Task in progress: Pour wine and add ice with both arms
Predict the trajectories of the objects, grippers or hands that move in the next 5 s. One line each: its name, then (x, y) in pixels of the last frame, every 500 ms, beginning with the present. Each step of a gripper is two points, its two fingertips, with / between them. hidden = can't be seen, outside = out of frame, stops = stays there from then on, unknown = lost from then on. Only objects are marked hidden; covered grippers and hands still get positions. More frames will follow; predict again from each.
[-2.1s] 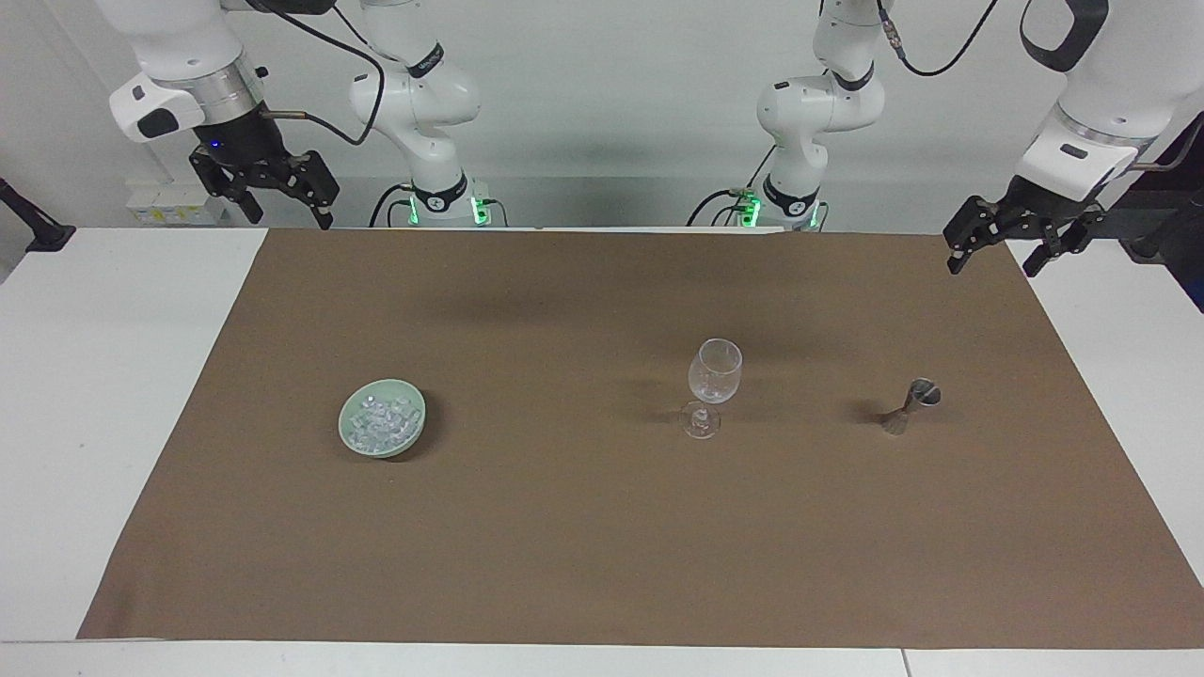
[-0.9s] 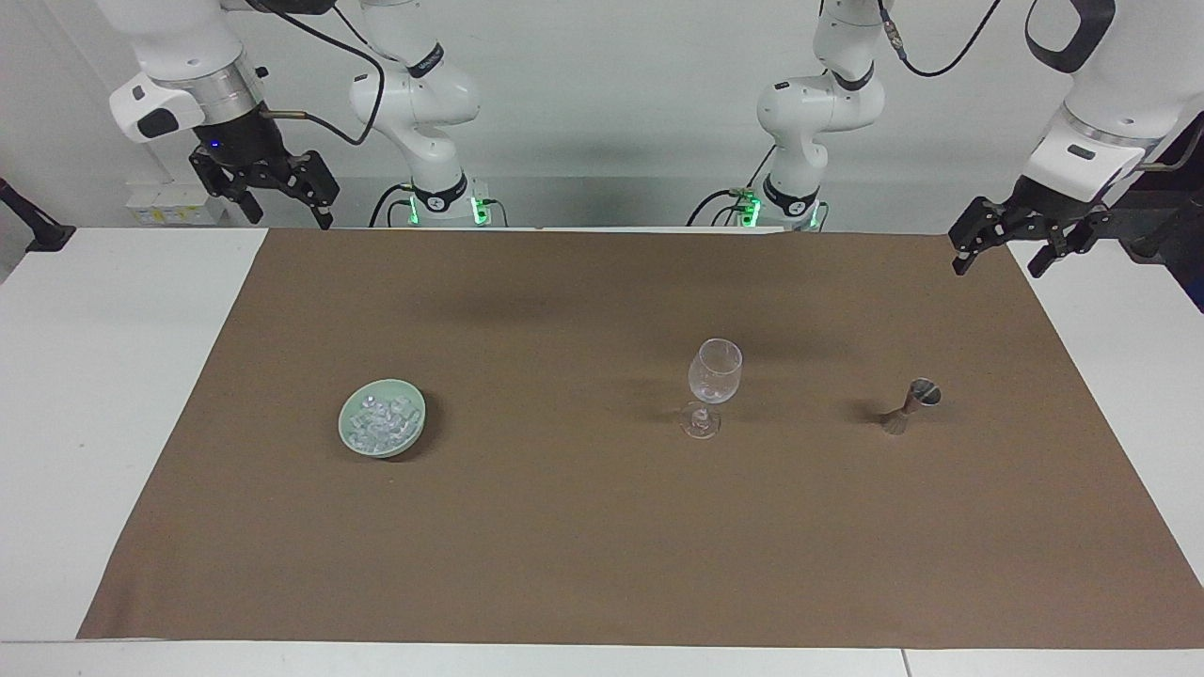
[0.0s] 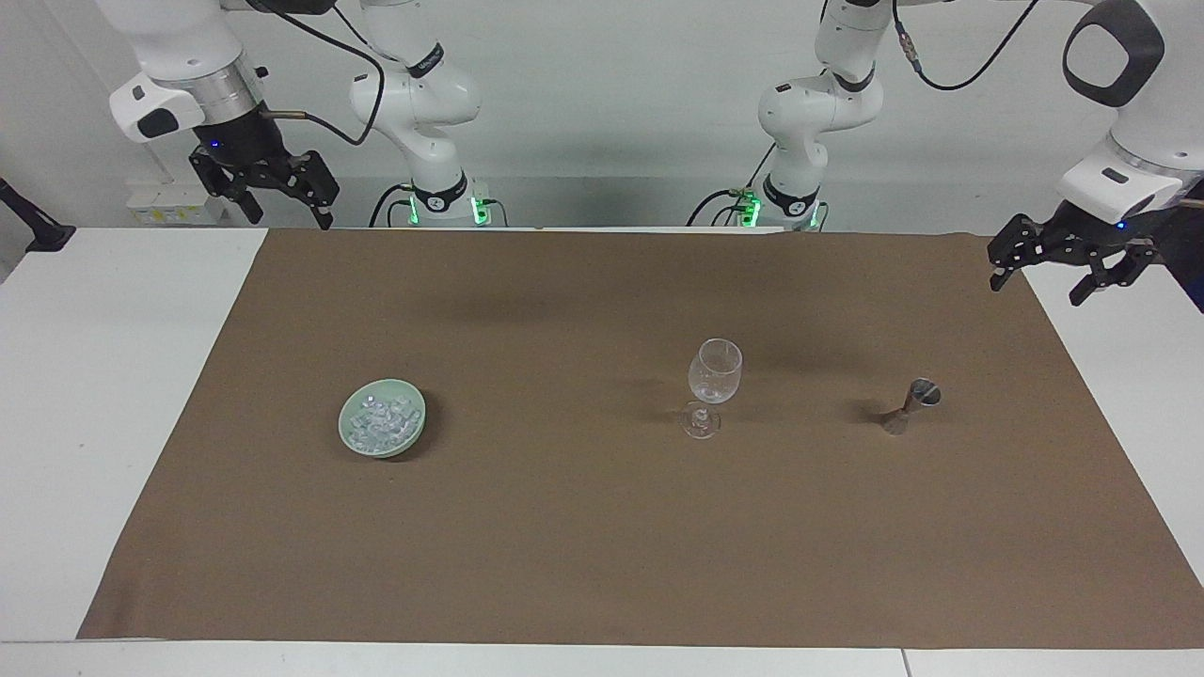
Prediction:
robot's left gripper: (989, 283)/(1061, 292) (1019, 300)/(1091, 324) (1012, 318)/(1069, 360) (1010, 332)/(1052, 382) (967, 342)/(993, 396) (958, 365)/(981, 416) (947, 373)/(970, 424) (931, 380)/(953, 430) (922, 383)/(945, 432) (912, 386)/(934, 435) (905, 391)/(923, 431)

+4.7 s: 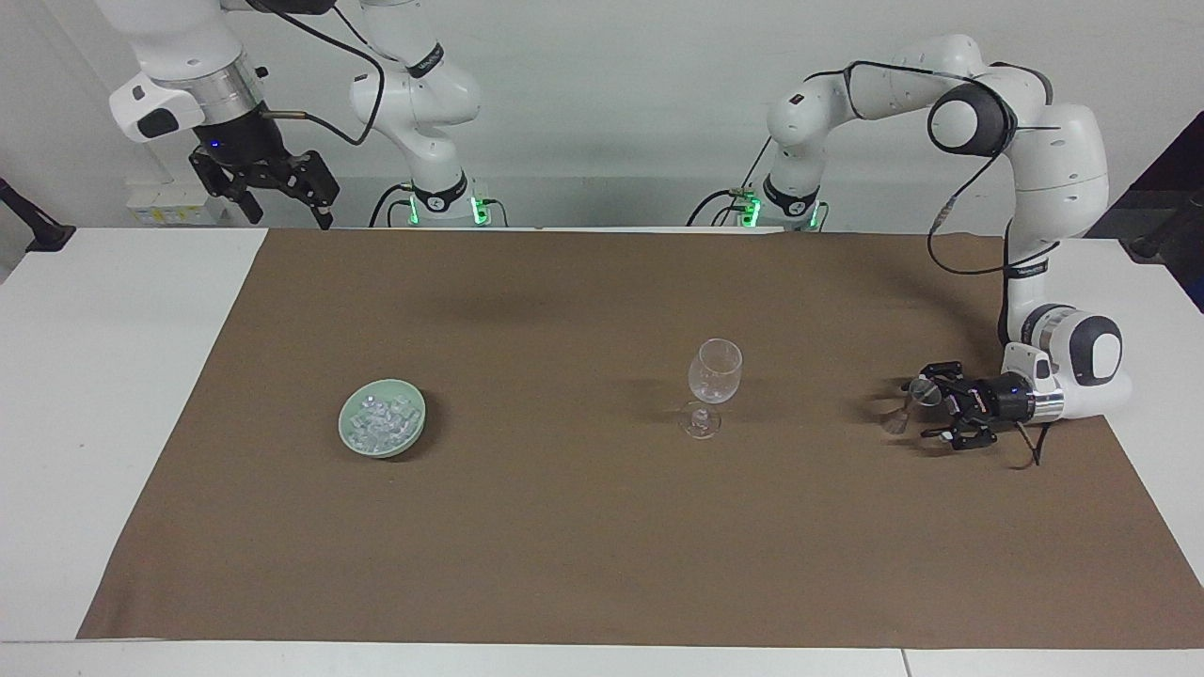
metal jigger: (910, 406) (910, 406) (910, 406) (910, 406) (910, 405) (911, 398) (911, 385) (864, 377) (822, 370) (802, 356) (793, 349)
robot's left gripper: (909, 387)/(930, 434) (903, 391)/(921, 430) (901, 394)/(916, 427) (901, 399)/(909, 419) (898, 401)/(904, 414) (895, 400)/(900, 411) (899, 380)/(904, 391) (864, 373)/(867, 384) (808, 369)/(811, 381) (789, 357)/(792, 369) (778, 349)/(781, 361)

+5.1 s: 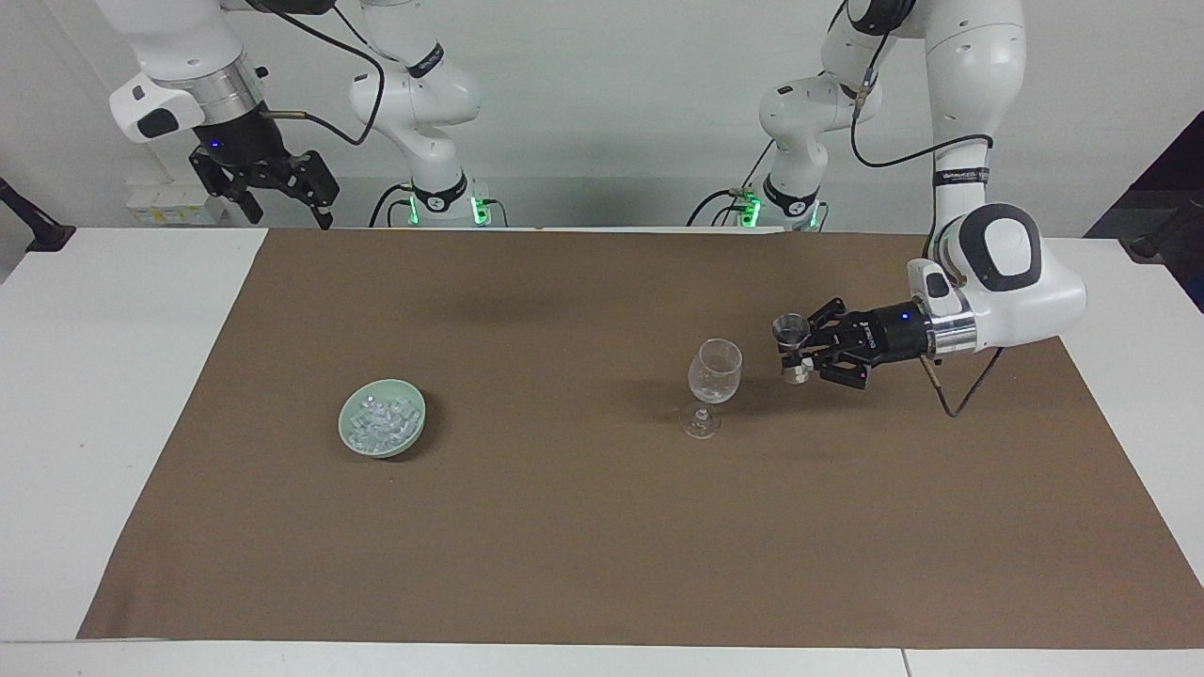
metal jigger: (792, 348) (784, 348) (778, 346) (780, 344) (773, 341) (771, 344) stops

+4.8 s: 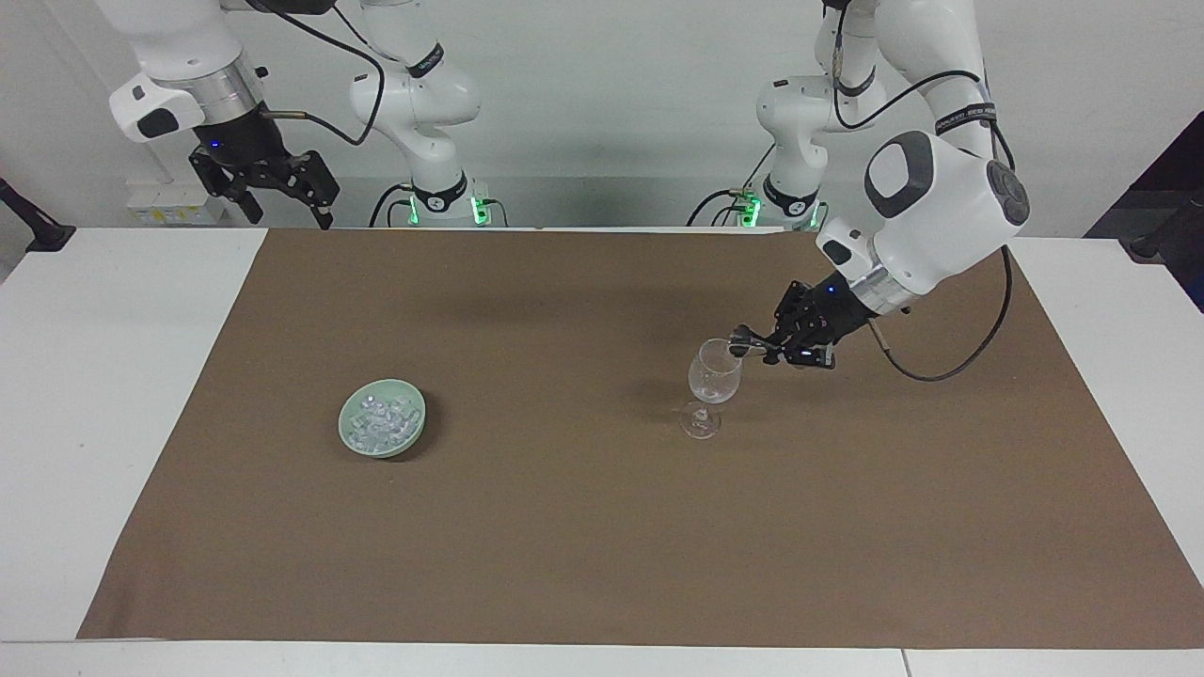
metal jigger: (766, 348) (760, 346) (763, 345) (764, 344) (760, 344) (762, 344) (773, 342) (770, 340) (768, 338) (770, 340) (798, 346)

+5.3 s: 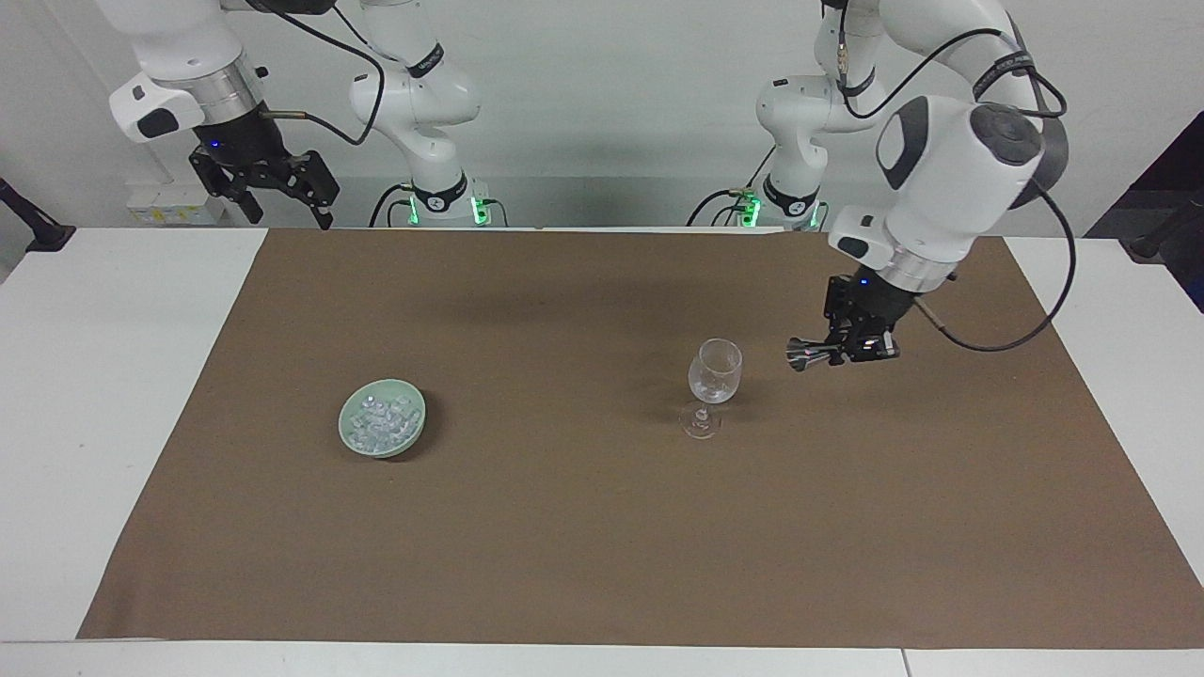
metal jigger: (822, 352) (878, 352) (917, 353) (925, 369) (910, 376) stops
robot's left gripper: (807, 346)/(813, 357) (870, 351)/(876, 363) (906, 351)/(910, 363) (915, 368)/(918, 379) (899, 373)/(903, 384) (896, 376)/(900, 387) (896, 382)/(900, 393) (894, 386)/(898, 396) (898, 382)/(907, 403) (930, 366)/(947, 403) (1001, 321)/(1023, 362)

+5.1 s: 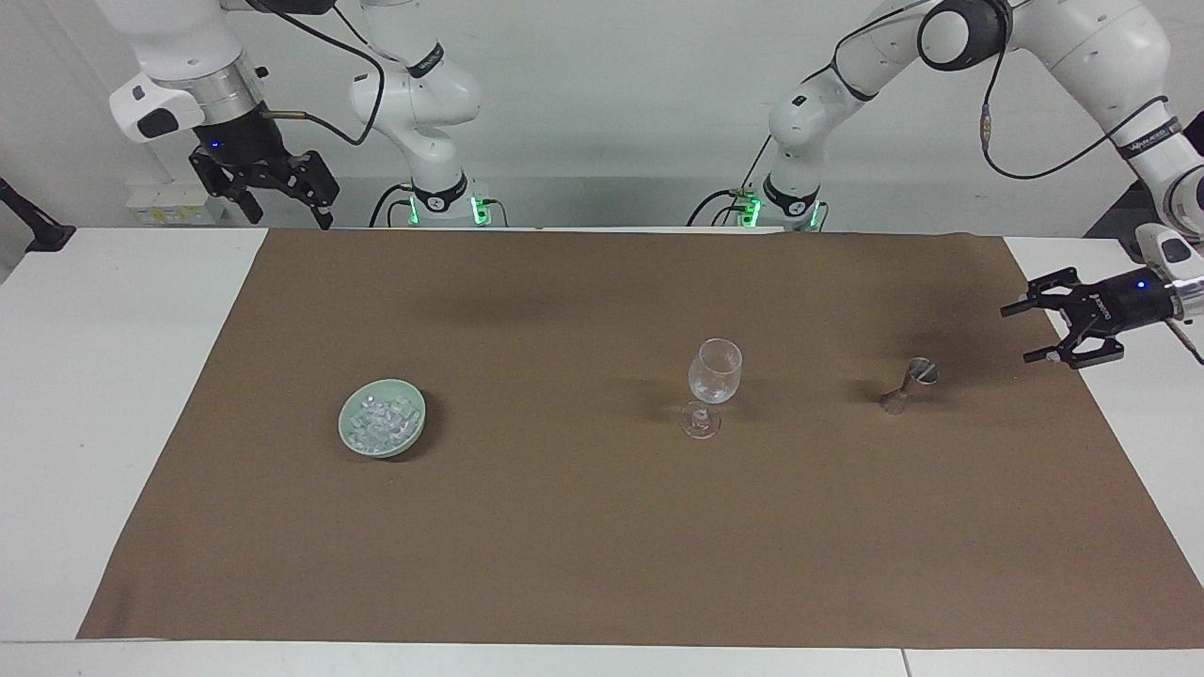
robot's left gripper: (1004, 313)/(1025, 356) (977, 263)/(1007, 311) (946, 254)/(996, 288) (940, 262)/(1004, 269) (921, 248)/(989, 246) (920, 247)/(988, 245) (913, 251)/(982, 251) (911, 254)/(980, 257) (916, 256)/(986, 259) (924, 264)/(995, 266) (924, 264)/(995, 266)
robot's right gripper: (261, 218)/(325, 224) (261, 218)/(325, 224) (261, 218)/(325, 224) (261, 218)/(325, 224) (259, 218)/(324, 224) (264, 252)/(331, 254) (327, 336)/(393, 325) (340, 383)/(400, 365) (342, 405)/(398, 388) (353, 417)/(398, 405) (360, 417)/(396, 409)

